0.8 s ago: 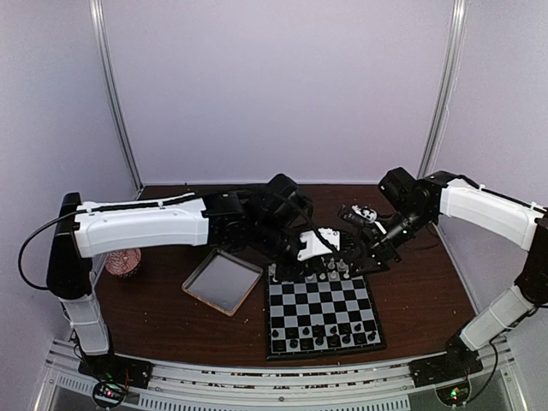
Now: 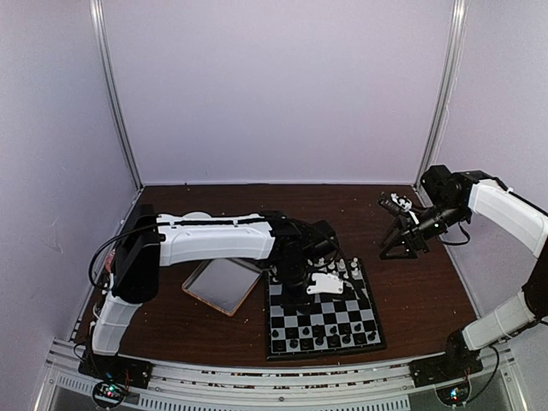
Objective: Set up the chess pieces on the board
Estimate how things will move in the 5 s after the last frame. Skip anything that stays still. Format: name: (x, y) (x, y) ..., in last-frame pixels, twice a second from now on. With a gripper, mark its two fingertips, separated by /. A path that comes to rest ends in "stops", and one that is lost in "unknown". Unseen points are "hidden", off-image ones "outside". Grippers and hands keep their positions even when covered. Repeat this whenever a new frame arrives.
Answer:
black chess pawn: hidden hidden (307, 318) (307, 318) (307, 318) (307, 318) (348, 313) (368, 317) (369, 324) stops
robot's left gripper: (307, 311)/(306, 313) (308, 308)/(308, 315) (265, 232)/(268, 238) (216, 221)/(223, 226) (214, 218)/(222, 223) (215, 219)/(222, 224) (218, 221)/(225, 226) (220, 225)/(227, 229) (220, 225)/(227, 229) (217, 223)/(226, 228) (155, 190)/(192, 197)
robot's right gripper: (381, 256)/(380, 246) (382, 257)/(381, 245) (350, 281)/(348, 267) (309, 310)/(307, 298) (307, 320)/(304, 308) (307, 316)/(307, 313) (353, 304)/(353, 301) (370, 319)/(369, 316) (369, 325)/(369, 322) (372, 302)/(371, 273) (401, 186)/(431, 171)

